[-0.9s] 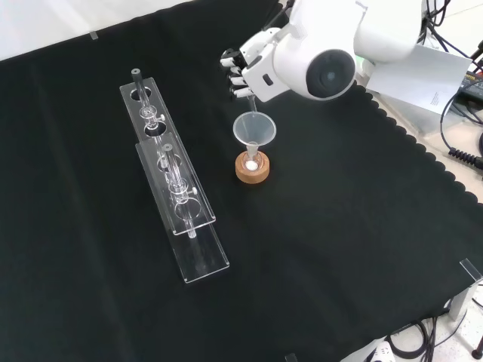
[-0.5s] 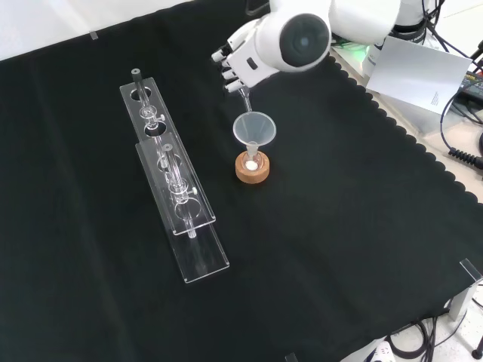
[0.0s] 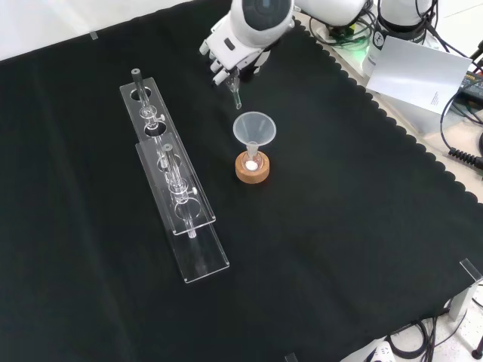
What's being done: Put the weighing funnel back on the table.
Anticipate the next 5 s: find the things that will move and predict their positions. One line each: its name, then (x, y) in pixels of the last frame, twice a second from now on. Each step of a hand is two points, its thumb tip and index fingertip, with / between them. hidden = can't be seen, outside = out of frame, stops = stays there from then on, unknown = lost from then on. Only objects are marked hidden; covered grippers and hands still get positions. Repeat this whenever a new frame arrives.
glass weighing funnel: (234, 86) (223, 77) (213, 72) (208, 80) (204, 87) (205, 95) (207, 102) (208, 109) (206, 113) (204, 117) (206, 118)
white five-fingered robot hand: (250, 77)/(216, 84) (239, 70)/(206, 75) (230, 66)/(197, 69) (226, 74)/(193, 77) (221, 81)/(189, 85) (222, 89)/(191, 93) (223, 97)/(193, 100) (223, 103)/(194, 107) (220, 108)/(192, 112) (218, 113)/(190, 117) (220, 115)/(191, 118)

